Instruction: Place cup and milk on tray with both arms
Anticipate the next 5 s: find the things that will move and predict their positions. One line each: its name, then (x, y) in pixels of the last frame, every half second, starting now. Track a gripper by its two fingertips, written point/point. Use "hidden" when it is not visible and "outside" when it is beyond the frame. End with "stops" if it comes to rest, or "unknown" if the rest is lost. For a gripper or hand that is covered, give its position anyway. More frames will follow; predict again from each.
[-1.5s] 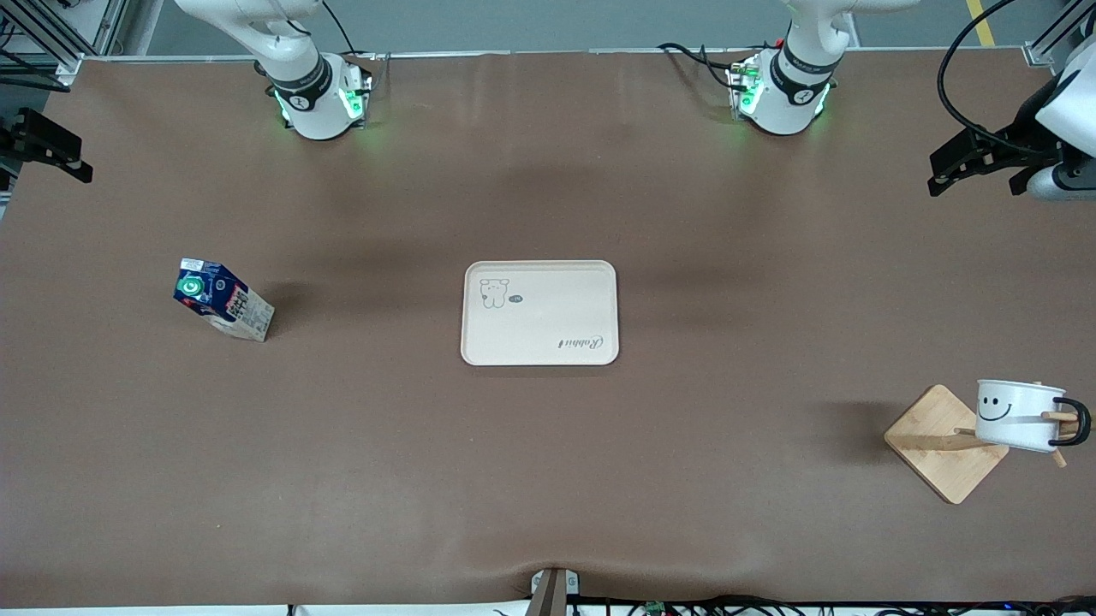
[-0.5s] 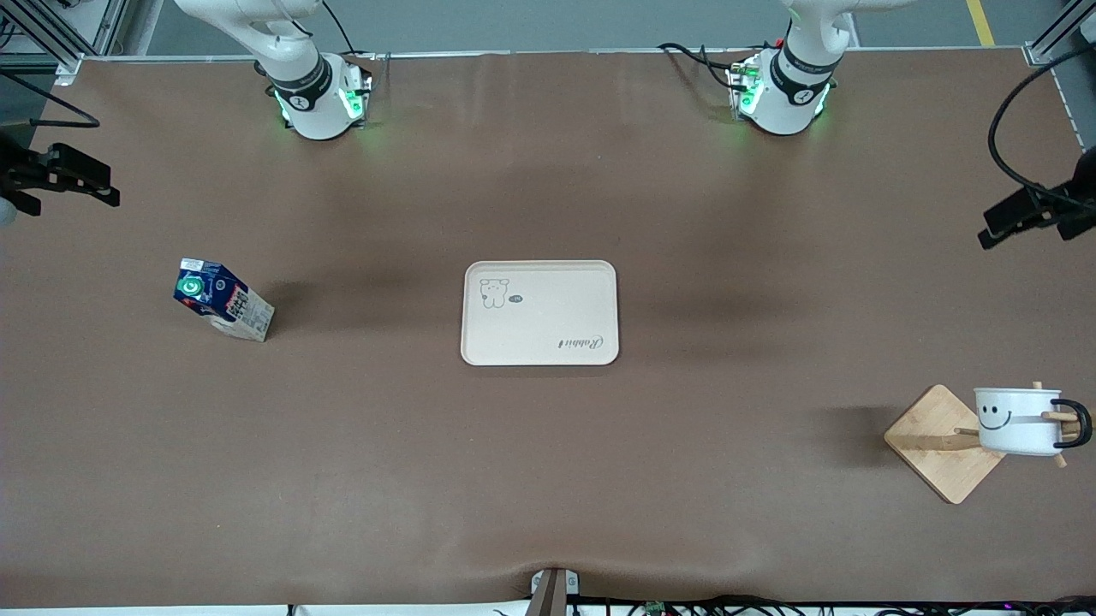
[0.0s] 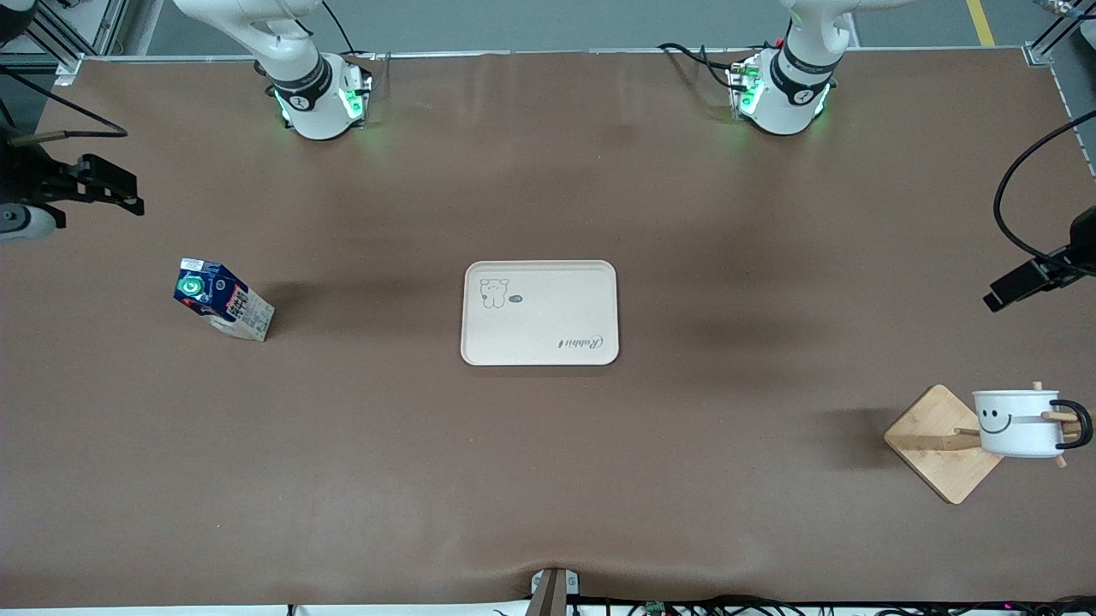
blue and white milk carton: (224, 299) (224, 299) (224, 299) (224, 299) (224, 299) (224, 298) (224, 292) (227, 286) (298, 293) (397, 298) (467, 299)
white smiley mug with black handle: (1022, 423) (1022, 423) (1022, 423) (1022, 423) (1022, 423) (1023, 424) (1027, 427) (1024, 430) (1013, 434) (993, 427) (947, 413)
robot's left gripper: (991, 305)/(1052, 283) (1012, 354)/(1064, 328) (980, 390)/(1025, 366) (959, 404)/(999, 383) (961, 409)/(990, 396) (974, 414)/(995, 406) (978, 418)/(986, 414) (975, 420)/(982, 417) (966, 423)/(972, 421) (949, 420)/(956, 418) (926, 400)/(932, 399)
robot's right gripper: (67, 221)/(139, 209) (76, 244)/(143, 235) (107, 263)/(168, 255) (135, 281)/(188, 279) (165, 283)/(215, 287) (179, 280)/(227, 285) (190, 273)/(224, 277) (181, 266)/(218, 269) (252, 273)/(292, 266) (369, 292)/(406, 290) (449, 278)/(485, 278)

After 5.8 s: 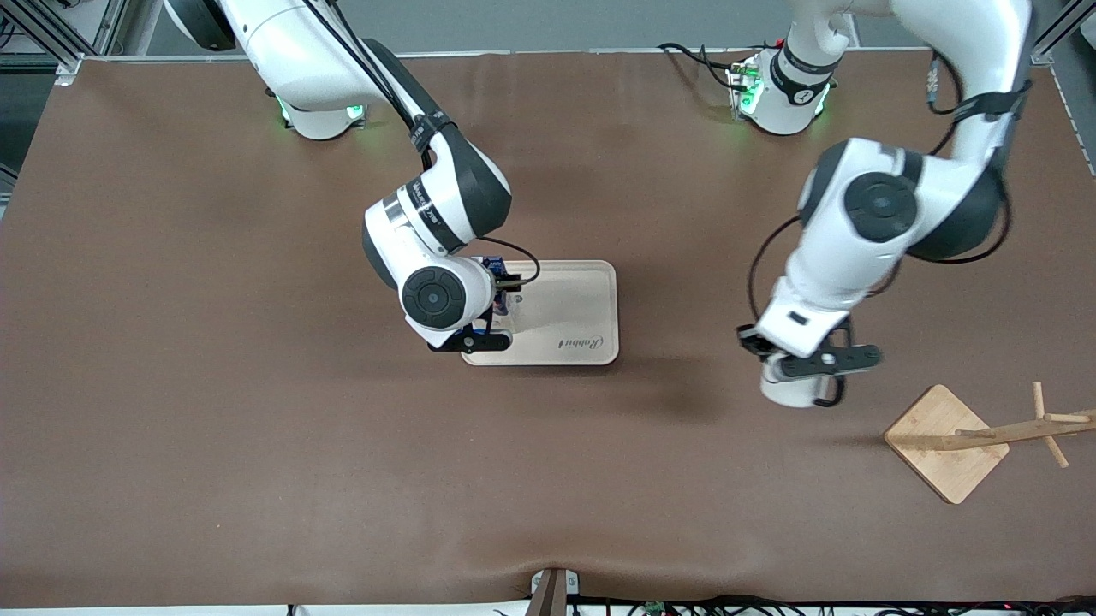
white smiley mug with black handle: (796, 376) hidden hidden hidden (584, 282) stops
robot's left gripper: (762, 357)/(768, 356) (646, 339)/(652, 337) (606, 313)/(611, 312) (561, 291)/(566, 289) (553, 289)/(557, 286) (545, 309)/(573, 290) (597, 341)/(640, 312) (706, 355)/(753, 322) (841, 314)/(896, 285) (932, 259)/(1001, 240) (955, 202)/(1029, 186)
robot's right gripper: (465, 281)/(505, 280) (455, 286)/(506, 286) (442, 293)/(495, 295) (349, 278)/(407, 286) (208, 253)/(272, 270) (122, 226)/(189, 241) (93, 201)/(162, 213) (51, 204)/(122, 212) (41, 203)/(112, 210) (35, 196)/(107, 200) (22, 192)/(94, 197)

